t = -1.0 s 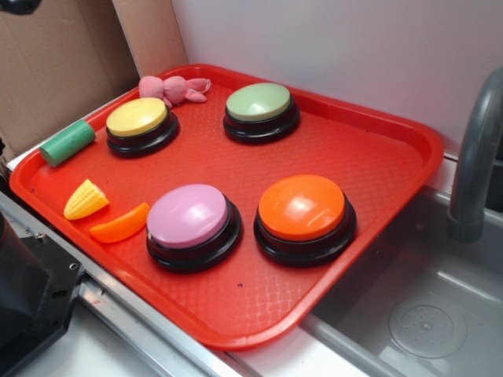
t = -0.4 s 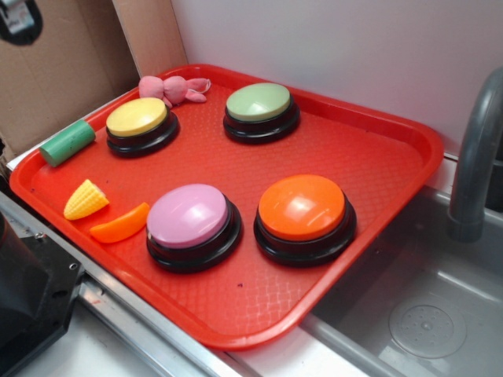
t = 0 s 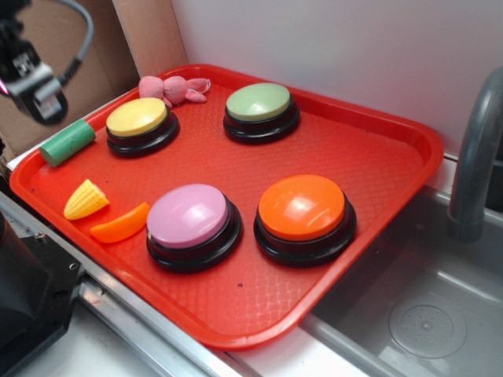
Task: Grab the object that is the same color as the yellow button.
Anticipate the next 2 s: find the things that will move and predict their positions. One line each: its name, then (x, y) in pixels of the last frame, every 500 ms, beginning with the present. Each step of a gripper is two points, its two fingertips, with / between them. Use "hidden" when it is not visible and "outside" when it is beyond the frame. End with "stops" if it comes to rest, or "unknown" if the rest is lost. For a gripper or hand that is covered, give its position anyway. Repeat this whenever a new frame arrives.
yellow toy corn: (86, 200) (87, 201) (88, 202) (90, 198) (86, 179)
orange toy slice: (121, 225) (128, 221) (135, 216) stops
robot's right gripper: (21, 95)/(54, 115) (66, 166)/(97, 191) (74, 194)/(102, 220) (76, 203)/(98, 222) (73, 199)/(92, 213)

